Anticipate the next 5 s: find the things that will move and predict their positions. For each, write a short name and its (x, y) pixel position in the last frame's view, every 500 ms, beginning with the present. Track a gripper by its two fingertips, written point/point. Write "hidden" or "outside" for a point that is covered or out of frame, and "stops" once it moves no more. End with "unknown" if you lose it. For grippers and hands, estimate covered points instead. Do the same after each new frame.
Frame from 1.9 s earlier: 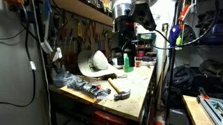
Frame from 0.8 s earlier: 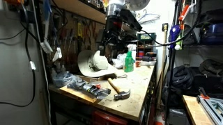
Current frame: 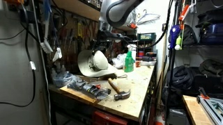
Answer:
beige wide-brimmed sun hat: (95, 65) (95, 65) (95, 65) (95, 65) (95, 65) (95, 65) (97, 64) (98, 63) (100, 62) (105, 59) (111, 57)
gripper: (103, 54)/(94, 55) (102, 54)/(93, 55) (102, 53)/(93, 54) (104, 51)/(95, 52) (103, 51)/(94, 52) (101, 52)/(94, 53) (98, 53)/(97, 53) (99, 49)/(99, 49) (101, 46)/(101, 46) (107, 43)/(106, 43) (112, 40)/(112, 40)

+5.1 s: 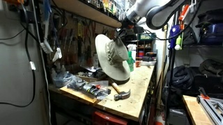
beige wide-brimmed sun hat: (113, 57) (124, 51) (130, 47) (136, 43) (139, 42) (141, 41) (144, 39) (140, 38) (138, 39) (138, 42) (138, 43)
gripper: (114, 40)/(114, 40) (124, 35)/(124, 35) (134, 28)/(134, 28) (140, 26)/(140, 26) (142, 26)/(141, 26) (143, 26)/(143, 26) (146, 26)/(146, 26) (141, 27)/(141, 26) (139, 30)/(139, 30) (139, 31)/(139, 31) (138, 32)/(138, 32)

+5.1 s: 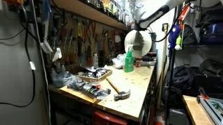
beige wide-brimmed sun hat: (138, 43) (138, 44) (135, 46) (134, 48) (134, 48) (135, 49) (135, 50) (135, 51) (134, 53) stops
gripper: (138, 32)/(138, 32) (138, 32)/(138, 32) (136, 36)/(136, 36) (133, 37)/(133, 37) (135, 39)/(135, 39) (136, 39)/(136, 39) (136, 38)/(136, 38) (139, 37)/(139, 37) (138, 40)/(136, 37) (139, 38)/(134, 34) (143, 35)/(136, 34)

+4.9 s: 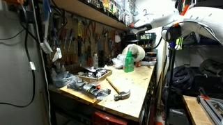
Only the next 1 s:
gripper: (143, 35)/(136, 34) (145, 29)/(137, 29) (150, 22)/(143, 23)

